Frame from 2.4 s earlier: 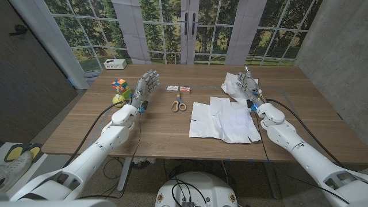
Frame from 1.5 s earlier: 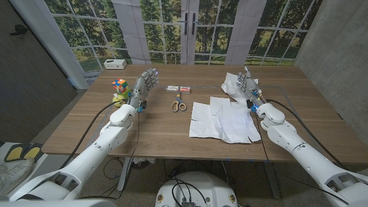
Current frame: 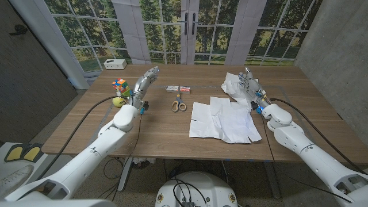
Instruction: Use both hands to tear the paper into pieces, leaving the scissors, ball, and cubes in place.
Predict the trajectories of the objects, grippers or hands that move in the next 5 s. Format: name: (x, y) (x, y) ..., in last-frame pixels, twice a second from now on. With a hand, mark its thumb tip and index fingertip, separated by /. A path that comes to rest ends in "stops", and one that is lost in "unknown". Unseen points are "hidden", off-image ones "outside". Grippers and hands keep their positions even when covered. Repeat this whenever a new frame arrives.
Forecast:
left robot hand: (158, 71)/(156, 67) (158, 70)/(155, 66) (159, 72)/(157, 66) (161, 74)/(159, 65) (163, 75)/(162, 64) (165, 76)/(164, 63) (166, 78)/(166, 64) (166, 80)/(168, 65) (166, 80)/(169, 65) (167, 80)/(170, 65) (167, 83)/(174, 68)

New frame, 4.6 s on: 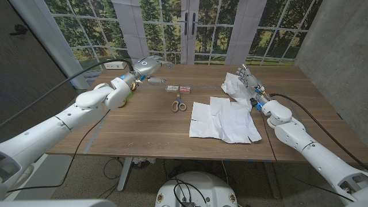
left robot hand: (167, 80)/(171, 66) (167, 83)/(174, 68) (168, 86)/(177, 71) (169, 87)/(179, 72) (170, 89)/(181, 74) (170, 90)/(181, 77) (170, 91)/(182, 79) (169, 92)/(182, 82) (169, 93)/(183, 84) stops

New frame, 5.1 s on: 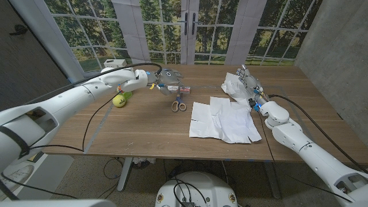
left robot hand: (168, 95)/(182, 87) (168, 95)/(182, 89) (168, 96)/(183, 90) (169, 96)/(183, 91) (169, 97)/(183, 92) (170, 98)/(183, 94) (171, 98)/(182, 95) (171, 99)/(182, 97) stops

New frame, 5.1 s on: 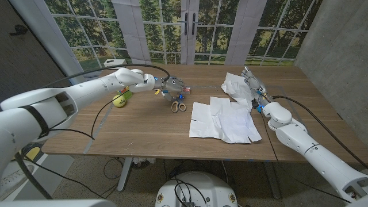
gray and orange scissors: (179, 101) (179, 101) (178, 102) (178, 102) (178, 103) (178, 103) (178, 103) (181, 101) (183, 99) (184, 99) (185, 96)

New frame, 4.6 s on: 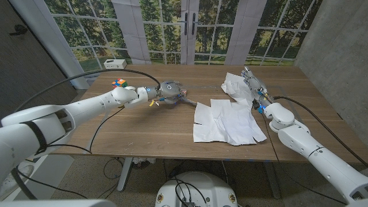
gray and orange scissors: (184, 99) (186, 95) (188, 88) (189, 84) (191, 82) (193, 86) (195, 87) (196, 79) (196, 73) (194, 69) (195, 68)
left robot hand: (177, 101)/(179, 97) (178, 97)/(182, 94) (180, 91)/(184, 88) (181, 87)/(184, 84) (182, 86)/(185, 82) (182, 86)/(185, 83) (182, 85)/(186, 81) (182, 81)/(186, 77) (181, 77)/(186, 73) stops

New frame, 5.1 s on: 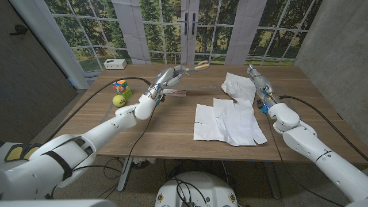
gray and orange scissors: (195, 68) (197, 71) (200, 73) (201, 74) (202, 75) (202, 76) (205, 76) (208, 76) (209, 76) (210, 76) (212, 77)
left robot hand: (181, 74)/(186, 71) (183, 76)/(187, 72) (185, 77)/(190, 74) (187, 78)/(191, 75) (187, 79)/(191, 75) (187, 81)/(192, 76) (190, 80)/(194, 76) (193, 79)/(197, 75) (194, 79)/(198, 75) (195, 78)/(199, 74) (196, 79)/(201, 75)
right robot hand: (248, 71)/(250, 65) (251, 68)/(253, 63) (251, 65)/(251, 60) (250, 64)/(246, 59) (247, 63)/(243, 59) (244, 64)/(240, 62) (237, 66)/(233, 64) (235, 64)/(231, 63) (232, 66)/(228, 64) (229, 67)/(226, 66) (228, 68)/(225, 67)

